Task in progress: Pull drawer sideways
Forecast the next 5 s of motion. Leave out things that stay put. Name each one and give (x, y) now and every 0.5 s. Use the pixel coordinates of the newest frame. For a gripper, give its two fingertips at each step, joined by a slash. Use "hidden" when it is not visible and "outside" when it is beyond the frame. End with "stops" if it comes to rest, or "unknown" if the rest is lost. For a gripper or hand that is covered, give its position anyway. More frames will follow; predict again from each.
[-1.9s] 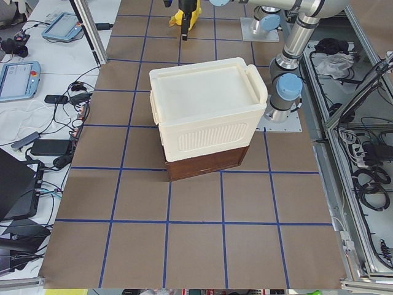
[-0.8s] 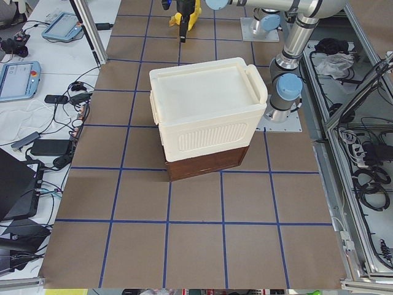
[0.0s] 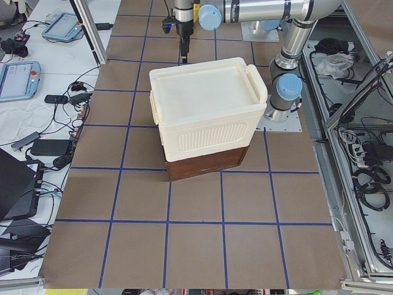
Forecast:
black two-finger gripper: (185, 63)/(184, 58) (187, 82)/(186, 76) (187, 92)/(186, 86) (187, 97)/(186, 91) (188, 102)/(187, 96) (187, 105)/(186, 99) (186, 108)/(185, 102) (185, 110)/(184, 104) stops

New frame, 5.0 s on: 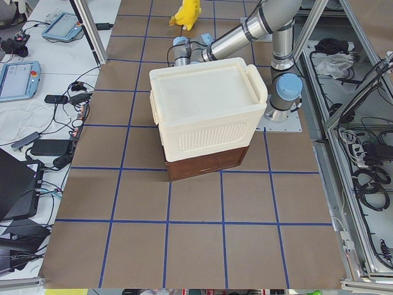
black two-finger gripper: (185, 111)/(184, 104) (184, 112)/(183, 106) (184, 111)/(183, 107) (184, 110)/(183, 108) (184, 110)/(183, 108) (184, 110)/(183, 108) (184, 110)/(183, 108) (183, 108)/(183, 106) (183, 104)/(182, 102) (182, 100)/(182, 98) (182, 99)/(181, 95)

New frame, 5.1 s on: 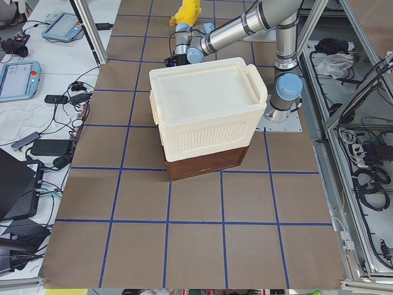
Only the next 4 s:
black two-finger gripper: (182, 98)/(181, 95) (182, 98)/(181, 92) (182, 93)/(181, 87) (181, 80)/(180, 74) (181, 67)/(179, 62) (183, 52)/(182, 47) (186, 44)/(185, 39) (188, 45)/(188, 40) (190, 47)/(190, 42)

